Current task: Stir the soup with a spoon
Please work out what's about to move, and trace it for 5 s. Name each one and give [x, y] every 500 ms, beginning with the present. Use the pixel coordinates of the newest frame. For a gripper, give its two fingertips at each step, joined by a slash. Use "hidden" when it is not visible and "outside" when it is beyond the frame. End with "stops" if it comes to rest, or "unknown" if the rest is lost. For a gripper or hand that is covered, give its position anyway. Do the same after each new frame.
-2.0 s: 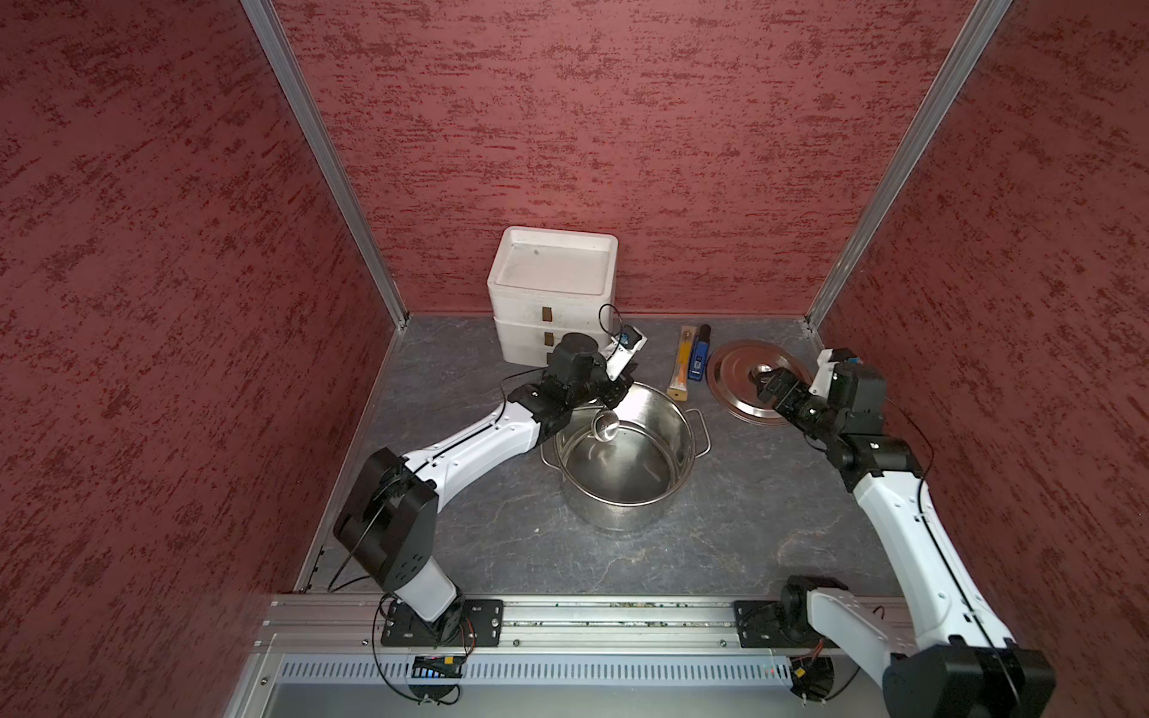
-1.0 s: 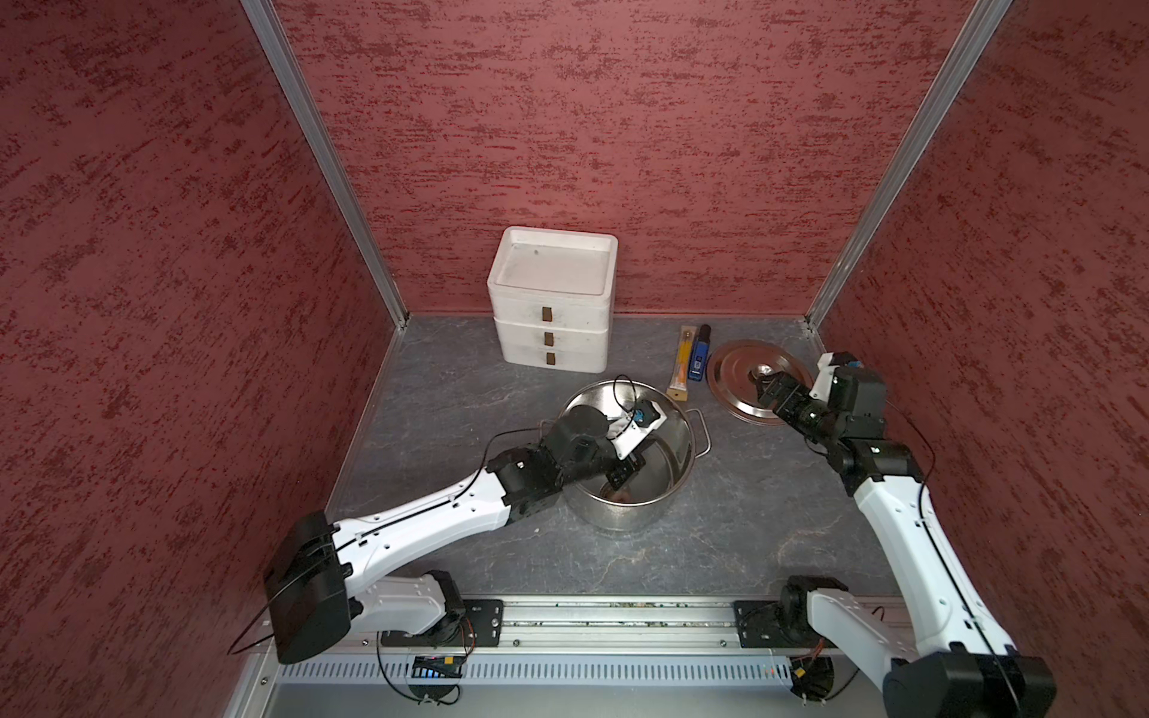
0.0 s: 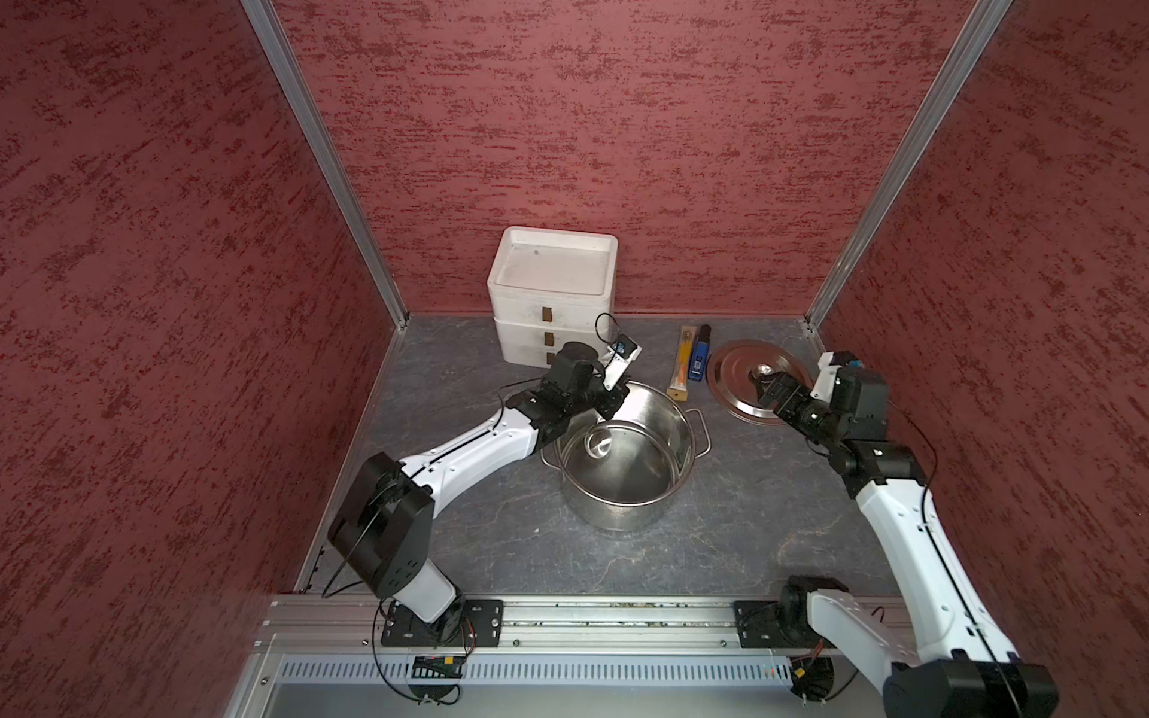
metal ladle: [605, 413] [650, 453] [626, 476] [594, 451] [618, 446] [670, 454] [651, 452] [628, 429] [621, 416] [658, 447] [636, 470]
robot's left gripper: [628, 377]/[630, 378] [693, 409]/[694, 411] [664, 450]/[665, 452] [596, 410]/[597, 412] [637, 375]/[638, 376] [705, 413]/[706, 415] [664, 445]/[665, 447] [599, 401]/[601, 402] [645, 368]/[647, 369] [702, 410]/[704, 412] [669, 441]/[670, 443]

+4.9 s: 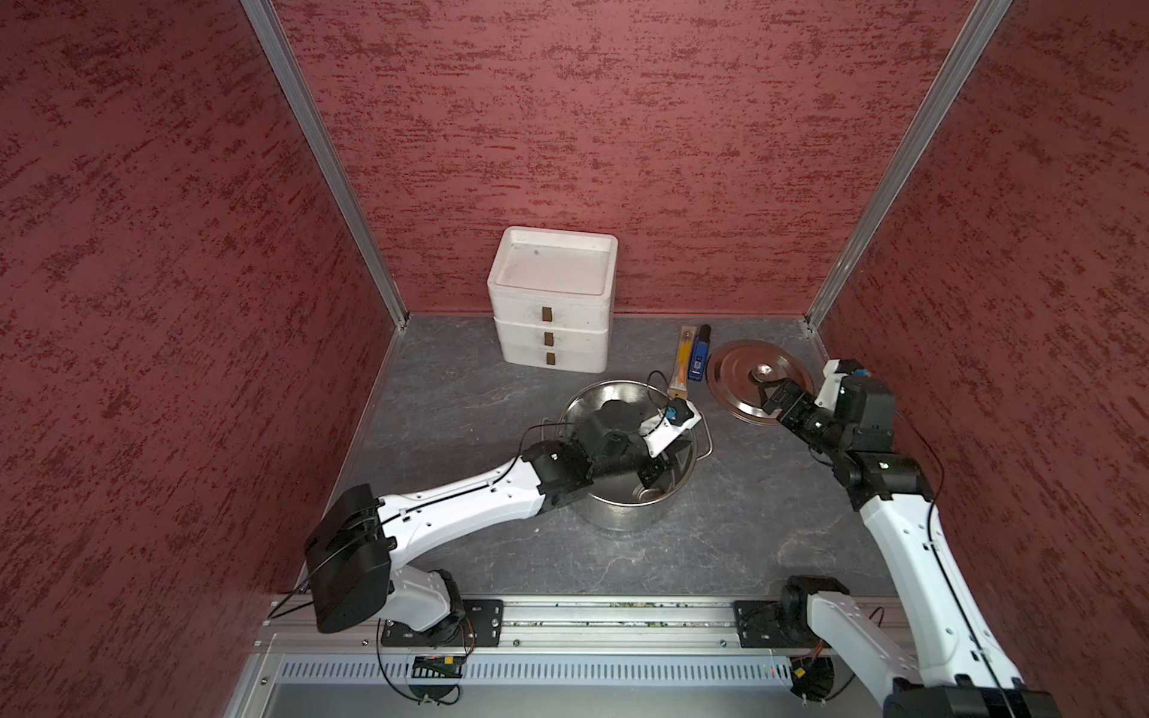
metal ladle: [652, 476] [591, 455] [616, 421] [632, 441] [643, 481] [585, 458] [601, 418] [648, 422] [657, 472] [607, 461] [610, 442]
robot's left gripper: [687, 440]/[688, 442] [610, 412]/[612, 413] [632, 374]/[633, 375] [701, 397]/[702, 399] [679, 448]/[680, 450] [607, 416]/[609, 417] [626, 375]/[627, 376] [681, 386]/[682, 388] [695, 442]/[696, 444] [640, 438]/[641, 440] [620, 393]/[621, 394]

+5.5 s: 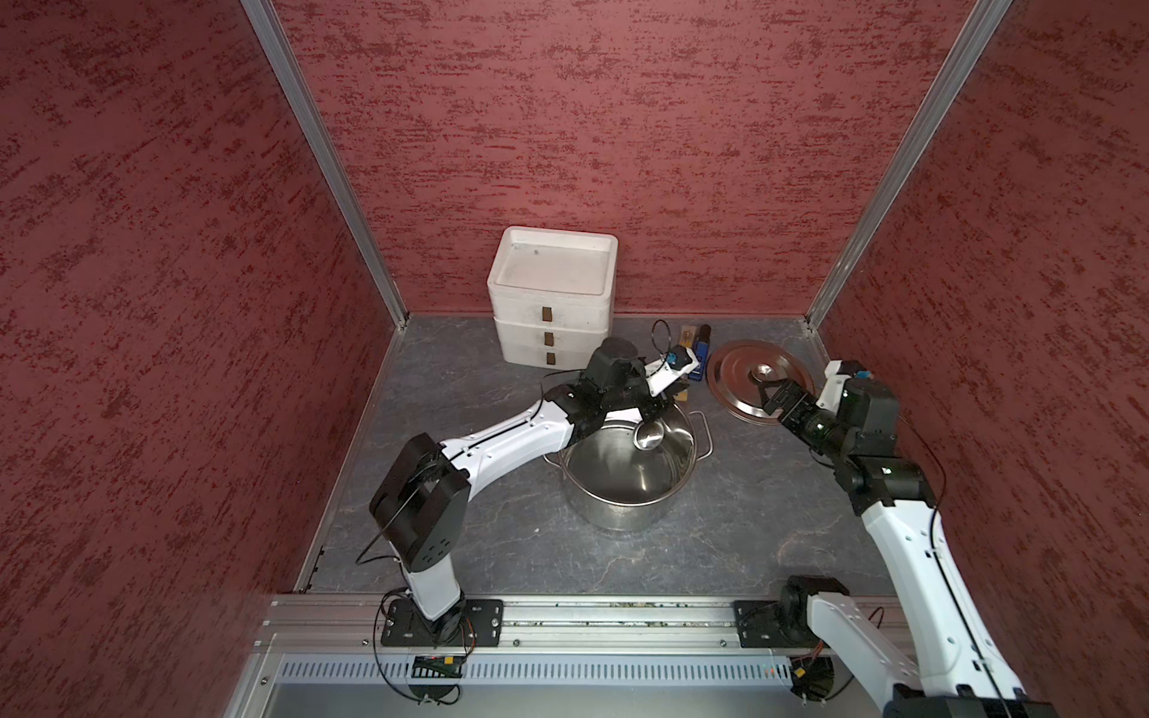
metal ladle: [652, 418] [652, 477] [587, 463] [601, 416] [665, 440] [639, 478] [591, 452] [613, 414] [656, 455] [622, 475] [599, 456]
robot's left gripper: [686, 383]/[687, 385] [694, 452]/[695, 455] [614, 424]/[616, 426] [624, 369]/[625, 370] [705, 402]/[705, 404] [680, 460]/[681, 462] [607, 413]/[609, 415] [645, 368]/[647, 370] [708, 419]/[708, 421] [666, 462]/[667, 464] [611, 418]/[612, 420]

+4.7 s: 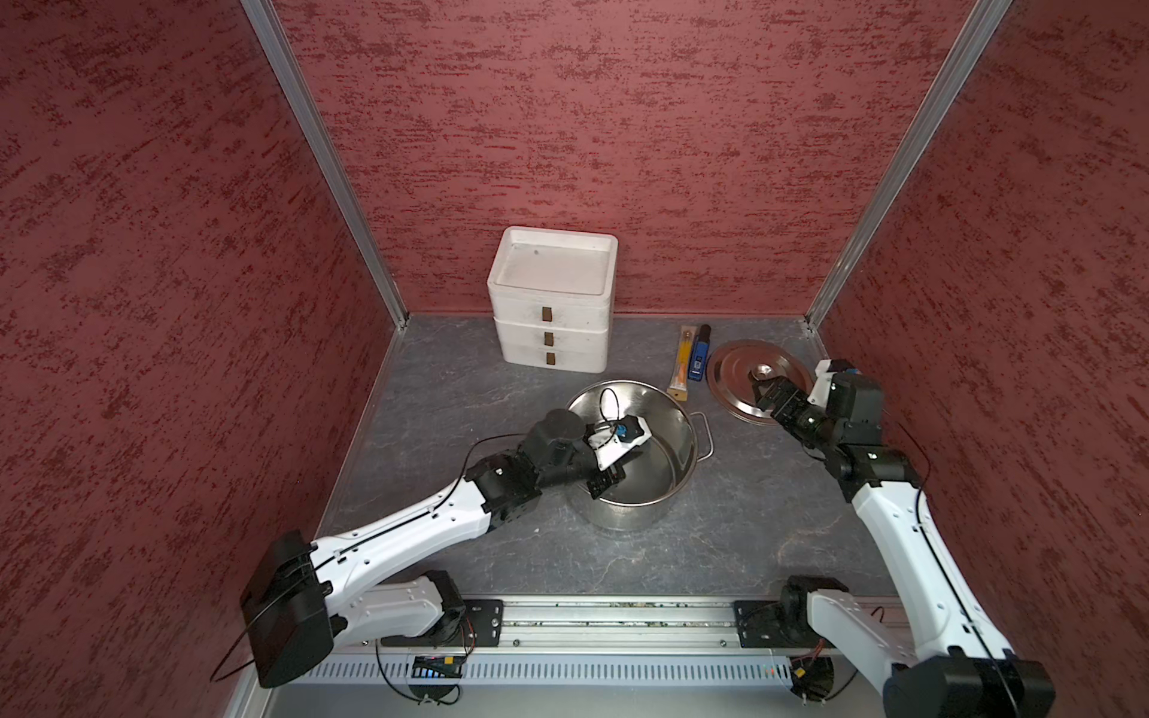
metal ladle: [605, 479] [605, 446] [626, 429] [647, 448] [649, 407] [653, 377] [657, 373] [689, 367] [748, 418] [734, 466] [708, 472]
robot's left gripper: [639, 451]/[640, 453] [619, 407]/[620, 408] [671, 400]/[672, 402] [696, 446]/[697, 448] [681, 423]/[680, 425] [683, 411]/[682, 412] [683, 410]/[683, 411] [650, 358]/[660, 403] [475, 291]/[531, 297] [437, 345]/[483, 326] [429, 344]/[476, 325]
robot's right gripper: [756, 384]/[786, 410] [756, 382]/[787, 408] [762, 385]/[793, 411] [750, 374]/[776, 398] [699, 360]/[703, 385] [645, 344]/[641, 366] [633, 359]/[633, 360] [686, 324]/[686, 325] [744, 414]/[745, 415] [724, 451]/[725, 452] [696, 460]/[696, 461]

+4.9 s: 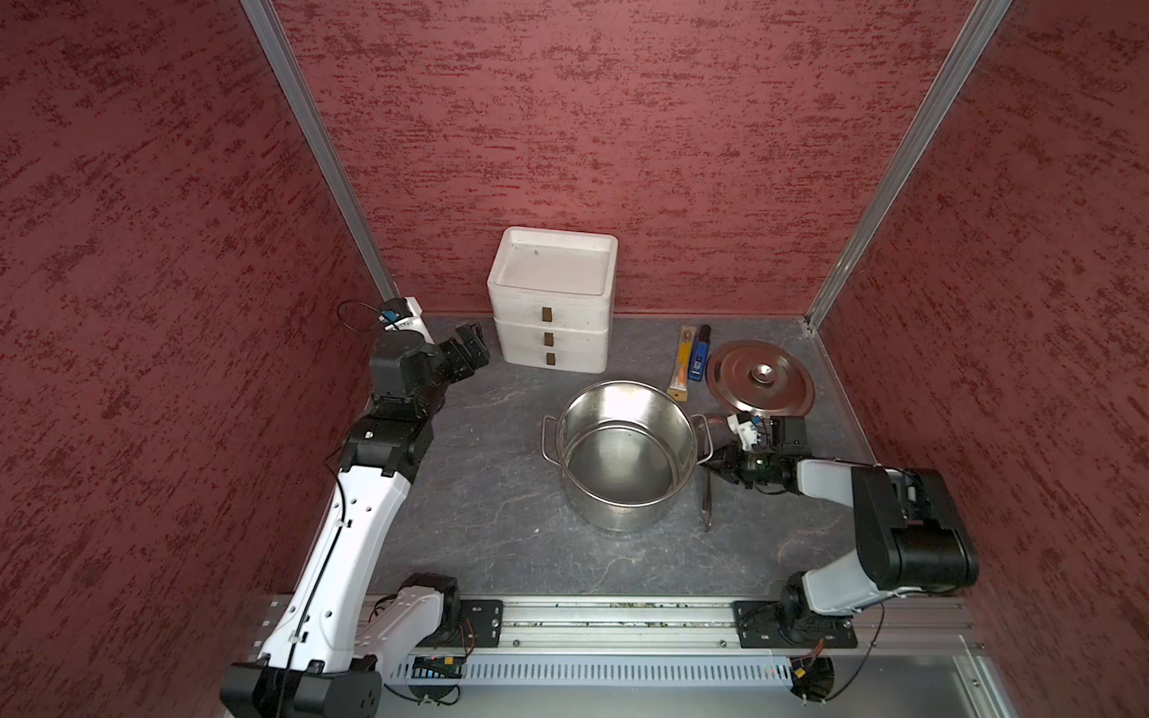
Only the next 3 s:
robot's left gripper: [430, 344]/[477, 325] [430, 351]/[478, 335] [427, 395]/[475, 386] [443, 409]/[485, 406] [451, 404]/[493, 402] [450, 402]/[492, 400] unknown
robot's right gripper: [698, 460]/[698, 461] [696, 460]/[703, 465] [730, 432]/[761, 446] [741, 400]/[784, 403] [731, 405]/[772, 405] [731, 404]/[771, 406] unknown

